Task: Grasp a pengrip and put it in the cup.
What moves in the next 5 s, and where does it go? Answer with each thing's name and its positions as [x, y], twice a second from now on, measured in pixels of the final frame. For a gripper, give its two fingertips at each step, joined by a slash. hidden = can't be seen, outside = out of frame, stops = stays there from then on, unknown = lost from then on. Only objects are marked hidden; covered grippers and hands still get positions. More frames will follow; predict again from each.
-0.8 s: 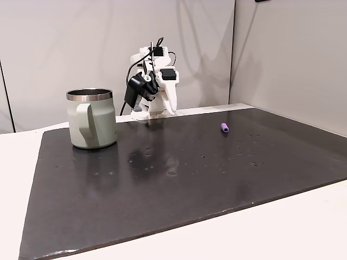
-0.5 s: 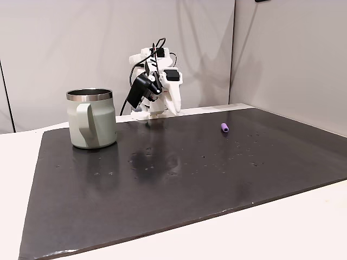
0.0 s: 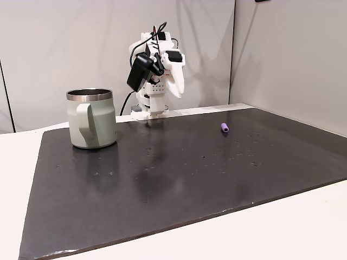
purple pen grip: [224, 127] [224, 127] [224, 127] [224, 127] [224, 127] [224, 127] [224, 127] [225, 127] [210, 121] [181, 86] [138, 68]
white robot gripper: [179, 97]/[182, 94] [211, 79]/[214, 75] [215, 100]/[220, 99] [214, 123]/[223, 126] [219, 121]/[235, 127] [219, 124]/[233, 127] [220, 126]/[231, 128] [221, 129]/[230, 128] [206, 121]/[214, 122] [177, 87]/[185, 88] [134, 69]/[143, 70]

